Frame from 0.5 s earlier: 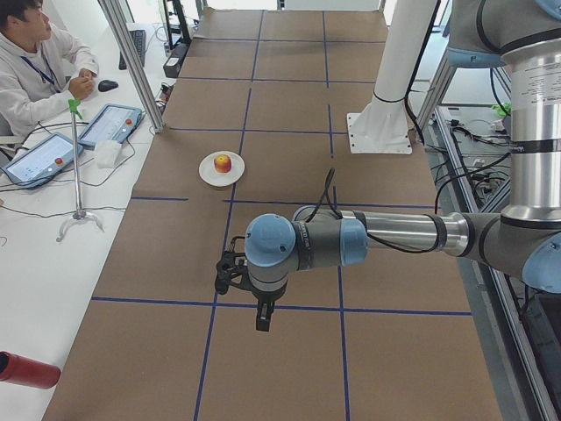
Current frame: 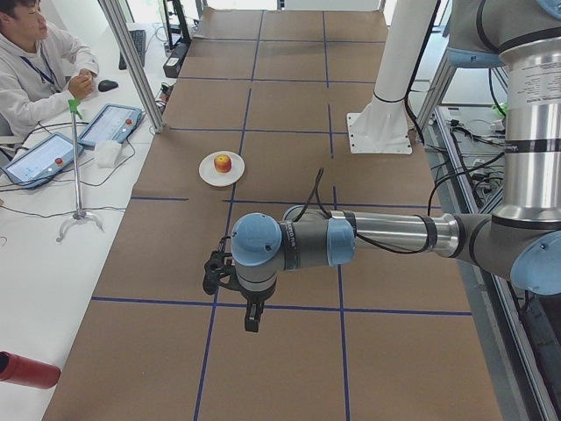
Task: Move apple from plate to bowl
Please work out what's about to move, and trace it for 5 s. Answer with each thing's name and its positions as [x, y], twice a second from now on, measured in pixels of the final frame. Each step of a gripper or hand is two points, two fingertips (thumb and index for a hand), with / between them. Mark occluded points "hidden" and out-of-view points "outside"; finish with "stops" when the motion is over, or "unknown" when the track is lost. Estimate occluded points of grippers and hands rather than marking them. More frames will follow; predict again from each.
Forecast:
red-yellow apple: [223, 163] hidden hidden hidden hidden hidden [223, 163] [223, 163] [226, 165] [236, 170] [245, 175]
robot gripper: [252, 332]/[254, 317] [247, 287]/[249, 274] [243, 243]/[244, 232] [238, 207]/[238, 198] [231, 193]/[231, 184] [224, 179]/[224, 170] [220, 170]/[220, 161] [223, 171]/[223, 162] [229, 174]/[228, 165] [237, 179]/[237, 171] [246, 185]/[246, 176]
hand on the left: [87, 76]/[91, 80] [86, 76]/[91, 79] [86, 76]/[91, 79] [81, 73]/[86, 75] [65, 62]/[73, 61] [48, 51]/[59, 47] [36, 43]/[48, 37] [33, 41]/[43, 37] [40, 46]/[48, 42] [61, 59]/[68, 58] [82, 72]/[88, 75]

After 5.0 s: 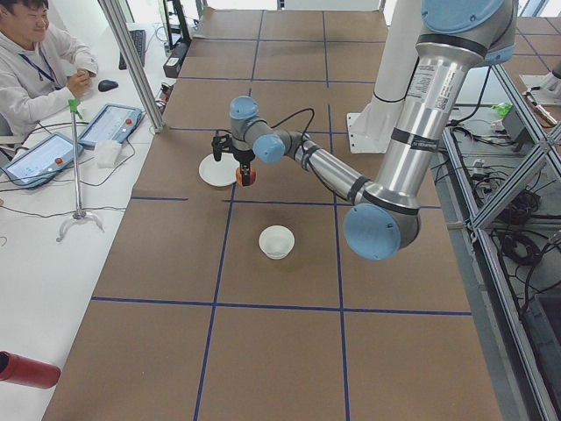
red-yellow apple: [245, 175] [257, 196] [269, 217] [281, 238] [281, 240] stops
robot gripper: [246, 185]/[246, 176] [258, 206]/[258, 196] [270, 227]/[270, 216] [282, 247]/[281, 236] [283, 247]/[282, 235] [284, 246]/[283, 235] [285, 243]/[285, 232] [288, 245]/[289, 234] [288, 279]/[290, 266] [291, 291]/[292, 278] [292, 301]/[294, 287]

